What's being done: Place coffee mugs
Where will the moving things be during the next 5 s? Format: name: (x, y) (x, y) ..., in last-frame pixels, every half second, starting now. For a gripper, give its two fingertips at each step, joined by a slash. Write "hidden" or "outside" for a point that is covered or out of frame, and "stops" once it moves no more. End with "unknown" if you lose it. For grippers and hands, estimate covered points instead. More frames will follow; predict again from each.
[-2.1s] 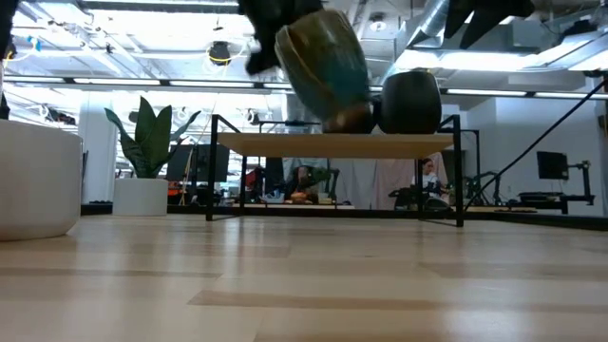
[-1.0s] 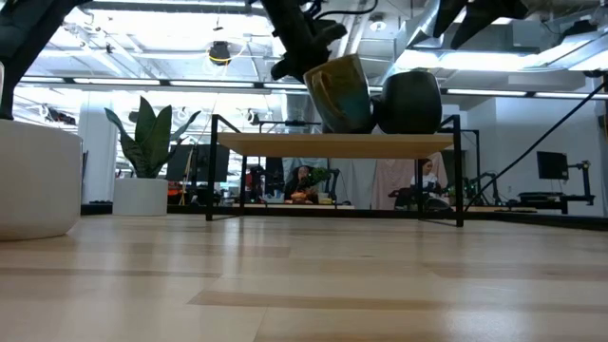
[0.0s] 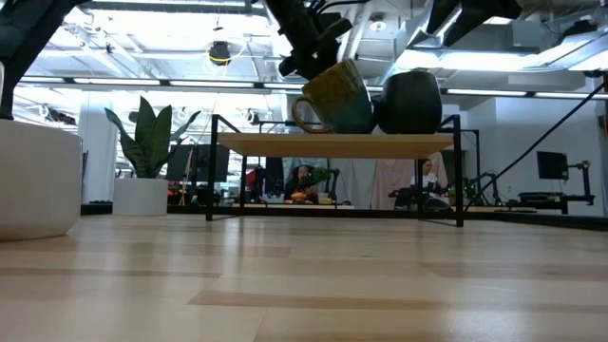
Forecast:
green and brown glazed mug: (337, 98) (341, 100) (345, 101) (347, 101) (340, 123) (197, 161) (136, 169) (87, 175) (85, 175) (84, 175) (67, 175)
robot's left gripper: (332, 91)/(339, 88) (335, 87)/(342, 84) (341, 81)/(349, 77) (346, 71)/(354, 66) (335, 55)/(341, 50) outside outside (225, 34)/(195, 1) (217, 123)/(174, 101) (175, 127)/(129, 99) (152, 131)/(104, 101)
robot's right gripper: (428, 34)/(446, 47) outside/(383, 3) (380, 22)/(381, 22) (380, 37)/(380, 37) (381, 41)/(381, 41) (387, 39)/(387, 39) (386, 26)/(387, 28) (390, 28)/(391, 30) (394, 32)/(395, 34) stops

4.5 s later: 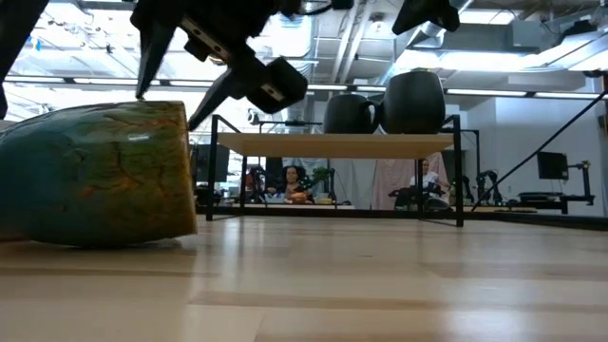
green and brown glazed mug: (84, 175) (67, 175) (99, 149) (203, 83) (276, 51) (300, 69) (324, 86) (340, 98) stops
robot's left gripper: (175, 127)/(129, 99) (152, 131)/(104, 101) (143, 157)/(106, 138) (179, 102)/(176, 101) outside (336, 66)/(336, 66) (343, 70)/(343, 70) (348, 76)/(347, 76) (356, 71)/(355, 70) (342, 16)/(342, 11) outside

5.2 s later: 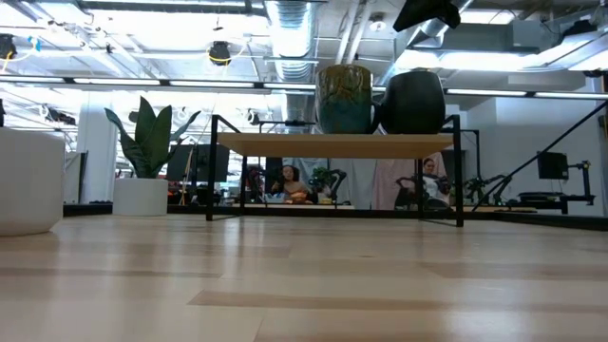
white mug with lettering: (13, 181) (13, 181) (13, 181) (21, 182) (24, 182) (24, 182) (73, 98) (192, 57) (268, 89) (282, 114) (277, 116)
robot's left gripper: outside (125, 29)/(99, 7) (63, 128)/(28, 121) (51, 153)/(16, 149) (78, 133)/(47, 129) (51, 169)/(19, 167) (60, 138)/(60, 137) (215, 37)/(215, 37) (274, 95)/(274, 95) (277, 111)/(277, 111) (276, 111)/(277, 111)

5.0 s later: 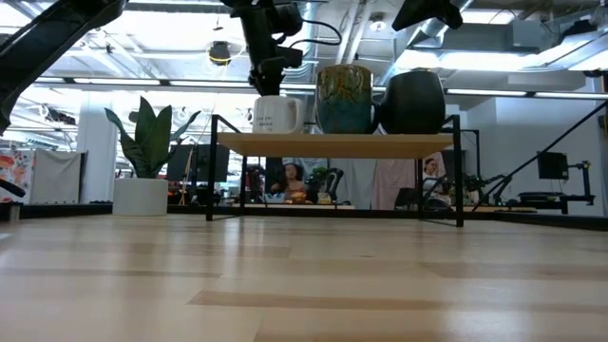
yellow and white striped mug: hidden hidden hidden hidden hidden hidden (191, 23) (212, 43) (247, 78) (263, 94) (267, 100)
robot's left gripper: (276, 111)/(277, 111) (278, 55)/(283, 48) outside outside outside outside (102, 52)/(102, 52) (242, 50)/(242, 50) (257, 91)/(257, 91) (261, 99)/(261, 99) (261, 102)/(262, 102)
robot's right gripper: (394, 28)/(395, 29) (394, 28)/(395, 30) (394, 29)/(396, 30) (395, 29)/(396, 30) (397, 31)/(399, 33) (397, 31)/(399, 33) (398, 32)/(399, 34) (393, 40)/(394, 42) (391, 39)/(392, 41) (396, 17)/(398, 19) (399, 13)/(400, 15)

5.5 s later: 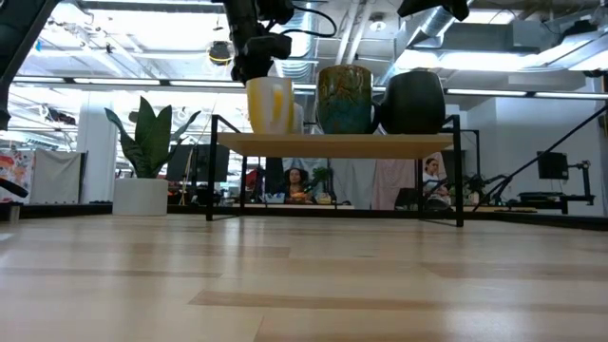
robot's left gripper: (264, 105)/(265, 103) (269, 76)/(273, 72) outside outside (182, 8)/(182, 8) (167, 43)/(167, 43) (164, 62)/(164, 62) (149, 129)/(149, 129) (151, 111)/(151, 111) (149, 89)/(149, 89) (148, 90)/(148, 90)
robot's right gripper: (399, 13)/(400, 15) (399, 13)/(400, 15) (401, 9)/(402, 11) outside outside outside outside (479, 5)/(478, 6) (485, 63)/(485, 64) (483, 90)/(482, 92) (483, 92)/(481, 95)

